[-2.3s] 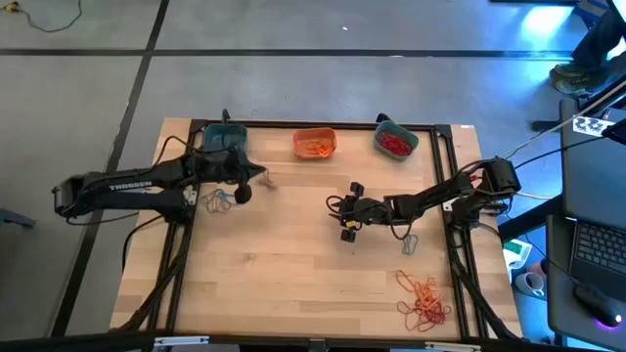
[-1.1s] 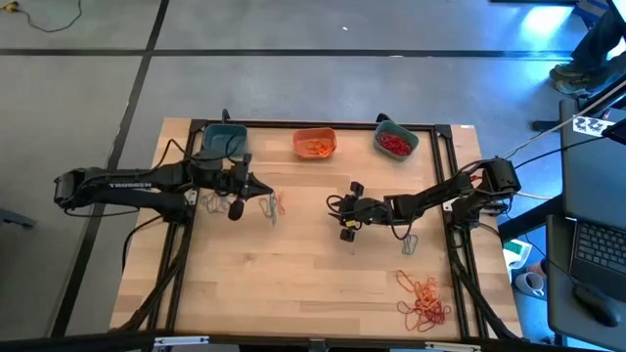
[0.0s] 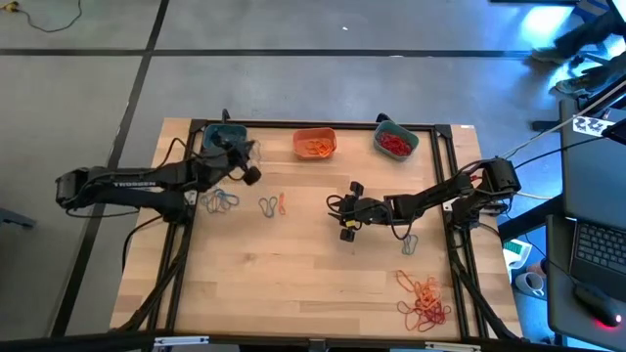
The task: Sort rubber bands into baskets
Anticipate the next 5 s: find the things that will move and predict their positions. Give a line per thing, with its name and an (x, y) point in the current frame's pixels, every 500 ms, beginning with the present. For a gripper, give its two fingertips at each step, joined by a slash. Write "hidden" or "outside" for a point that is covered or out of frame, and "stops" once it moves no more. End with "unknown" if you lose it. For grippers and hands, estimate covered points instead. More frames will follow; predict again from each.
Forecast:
teal rubber band: (256, 152) hidden hidden hidden hidden hidden (226, 143) (226, 143) (226, 143) (226, 143) hidden
teal rubber band: (268, 206) (268, 206) (268, 206) (268, 206) (268, 206) (268, 206) (268, 206) (268, 206) (268, 196) (269, 186) hidden
robot's left gripper: (254, 143)/(255, 143) (233, 119)/(233, 119) (221, 113)/(221, 113) (224, 125)/(224, 125) (220, 125)/(227, 129) (255, 153)/(259, 160) (260, 187)/(262, 194) (261, 197)/(262, 202) (262, 194)/(262, 195) (260, 174)/(260, 174) (248, 139)/(248, 139)

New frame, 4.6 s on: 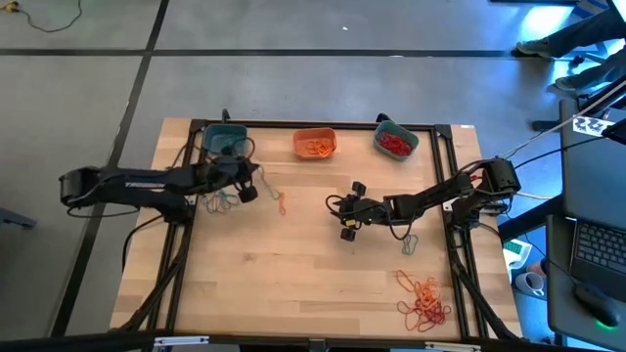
teal rubber band: (269, 184) hidden hidden hidden hidden hidden (229, 143) stops
robot's left gripper: (258, 167)/(259, 168) (242, 131)/(242, 131) (221, 117)/(221, 117) (219, 124)/(225, 127) (255, 156)/(259, 164) (271, 188)/(272, 196) (275, 198)/(275, 207) (277, 201)/(276, 210) (278, 202)/(277, 211) (287, 202)/(287, 211) (286, 200)/(285, 210)
robot's right gripper: (331, 213)/(333, 205) (330, 212)/(332, 204) (330, 212)/(332, 204) (330, 212)/(332, 204) (329, 212)/(332, 204) (329, 212)/(332, 204) (328, 212)/(330, 204) (325, 215)/(330, 202) (318, 218)/(323, 203) (301, 211)/(306, 197) (289, 210)/(293, 196)

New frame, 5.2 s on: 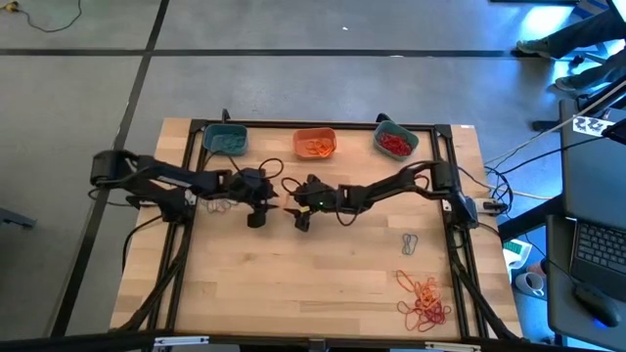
orange rubber band: (287, 202) (286, 203) hidden hidden hidden (318, 147) stops
robot's left gripper: (278, 198)/(278, 207) (269, 198)/(269, 207) (269, 198)/(269, 207) (269, 198)/(270, 207) (270, 197)/(271, 206) (270, 197)/(271, 206) (259, 200)/(260, 209) (238, 193)/(243, 201) (237, 197)/(241, 204) (241, 203)/(241, 203) (251, 207)/(251, 207)
robot's right gripper: (285, 209)/(290, 195) (284, 208)/(288, 196) (289, 203)/(289, 202) (302, 173)/(302, 173) (318, 141)/(318, 140) (321, 141)/(324, 136) (321, 156)/(326, 147) (326, 199)/(329, 189) (332, 215)/(335, 205) (338, 227)/(341, 217) (337, 230)/(339, 220)

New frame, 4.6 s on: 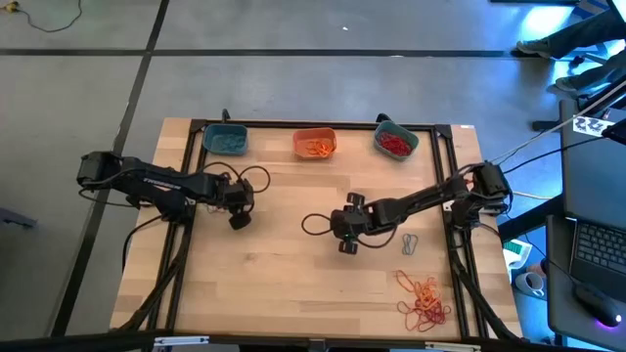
teal rubber band: hidden hidden (243, 210) hidden hidden (277, 217) (278, 215) (275, 213) (278, 207) stops
teal rubber band: hidden hidden (242, 211) hidden hidden (280, 218) (281, 218) (280, 218) (291, 217) (310, 219) (314, 215)
robot's left gripper: (241, 203)/(241, 203) (254, 207)/(254, 207) (271, 210)/(271, 210) (285, 215)/(285, 215) (292, 208)/(292, 217) (273, 210)/(272, 219) (268, 196)/(270, 205) (264, 196)/(266, 204) (262, 191)/(264, 200) (260, 190)/(263, 198) (269, 192)/(271, 201)
robot's right gripper: (338, 229)/(340, 219) (337, 230)/(339, 220) (335, 229)/(337, 219) (332, 229)/(334, 219) (319, 230)/(322, 214) (306, 223)/(309, 208) (289, 225)/(293, 210) (289, 223)/(290, 218) (301, 222)/(301, 221) (321, 227)/(321, 227) (327, 215)/(327, 214)

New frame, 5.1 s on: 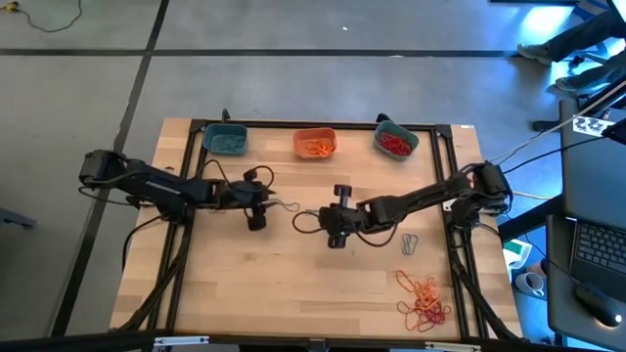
teal rubber band: (312, 212) (297, 209) (290, 210) (290, 209) (275, 189) hidden hidden hidden (227, 145) stops
robot's left gripper: (274, 194)/(276, 203) (287, 201)/(286, 211) (287, 206)/(287, 215) (288, 210)/(287, 211) (279, 193)/(279, 193) (238, 141)/(239, 142) (225, 136)/(230, 138) (261, 162)/(265, 169) (275, 194)/(276, 200) (275, 200)/(275, 205) (278, 193)/(278, 194)
robot's right gripper: (323, 212)/(323, 211) (306, 210)/(306, 209) (294, 213)/(294, 212) (294, 208)/(295, 207) (313, 214)/(315, 202) (336, 214)/(340, 203) (336, 213)/(340, 203) (335, 214)/(340, 203) (335, 215)/(339, 205) (334, 215)/(338, 205) (331, 214)/(334, 203)

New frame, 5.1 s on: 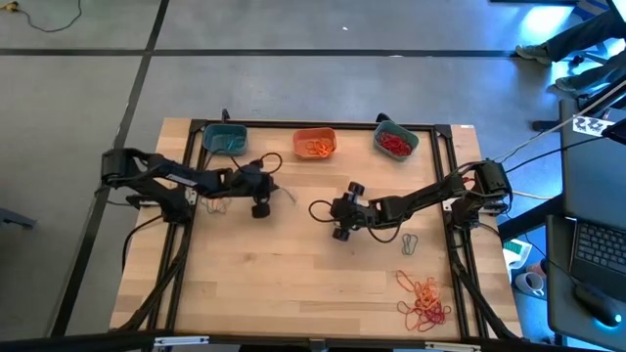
teal rubber band: (284, 194) (267, 150) hidden hidden hidden (231, 146) (231, 146) (231, 146) (231, 146) (231, 146) hidden
orange rubber band: (219, 203) (219, 203) (219, 203) (219, 203) (219, 203) (219, 203) hidden hidden hidden (233, 199) (233, 199)
robot's left gripper: (278, 190)/(278, 190) (262, 150)/(262, 150) (234, 131)/(234, 131) (223, 132)/(226, 134) (237, 152)/(244, 158) (242, 192)/(246, 198) (225, 203)/(229, 209) (229, 203)/(229, 204) (246, 202)/(246, 202) (259, 177)/(259, 177) (234, 139)/(234, 139)
robot's right gripper: (330, 212)/(334, 202) (320, 201)/(324, 190) (320, 201)/(324, 190) (321, 205)/(325, 194) stops

